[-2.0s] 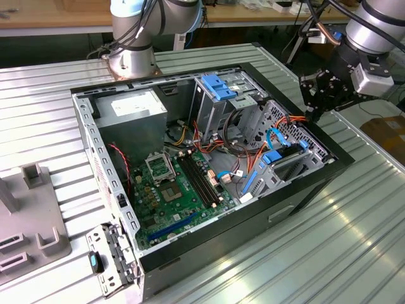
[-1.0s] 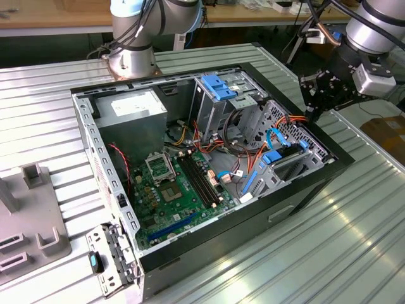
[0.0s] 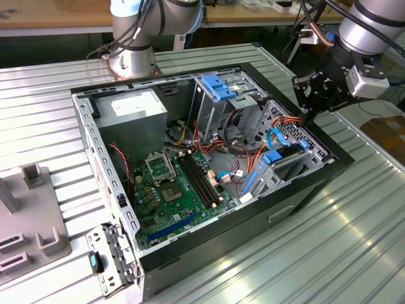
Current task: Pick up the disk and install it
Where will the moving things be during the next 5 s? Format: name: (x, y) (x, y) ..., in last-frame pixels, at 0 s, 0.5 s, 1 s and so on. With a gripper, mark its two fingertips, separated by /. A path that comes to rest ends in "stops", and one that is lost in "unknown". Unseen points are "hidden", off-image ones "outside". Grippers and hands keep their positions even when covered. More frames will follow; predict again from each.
black SATA power connector with orange wires: (302, 121) (300, 122) (299, 123) (297, 124) (297, 124) (297, 125) (297, 126) (297, 127) stops
gripper: (306, 118)/(309, 118) (300, 120)/(303, 121) (300, 121)/(303, 121) (301, 122)/(304, 122) (301, 122)/(305, 123) (302, 123)/(305, 125) (302, 124)/(305, 126) (301, 125)/(304, 127) (301, 126)/(304, 128) stops

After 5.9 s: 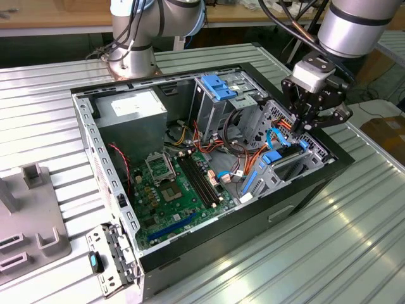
gripper: (298, 130)/(301, 132) (298, 130)/(301, 132) (298, 129)/(300, 131) (297, 129)/(300, 131) (297, 130)/(300, 132) (298, 131)/(300, 133) (299, 132)/(301, 135) (299, 133)/(301, 135) (299, 134)/(302, 137) (298, 137)/(301, 139) (297, 138)/(299, 141)

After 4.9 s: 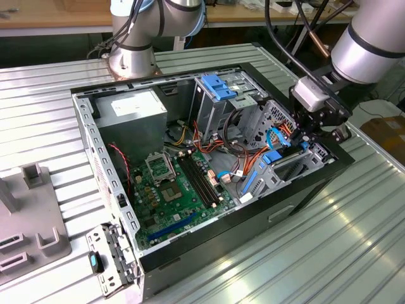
gripper: (297, 138)/(299, 140) (296, 140)/(298, 143) (296, 141)/(298, 144) (295, 141)/(297, 144) (295, 142)/(297, 145) (294, 142)/(297, 145) (292, 140)/(299, 148) (291, 137)/(301, 150) (293, 134)/(304, 146) (299, 126)/(310, 139) (296, 125)/(307, 138)

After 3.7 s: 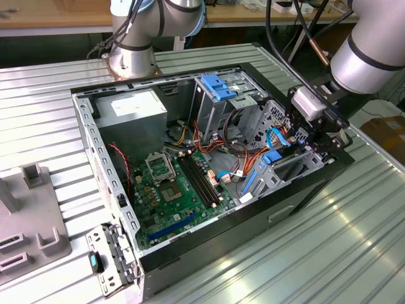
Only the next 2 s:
gripper: (292, 136)/(302, 148) (295, 132)/(305, 144) (298, 126)/(310, 139) (293, 126)/(304, 139) (291, 126)/(302, 139)

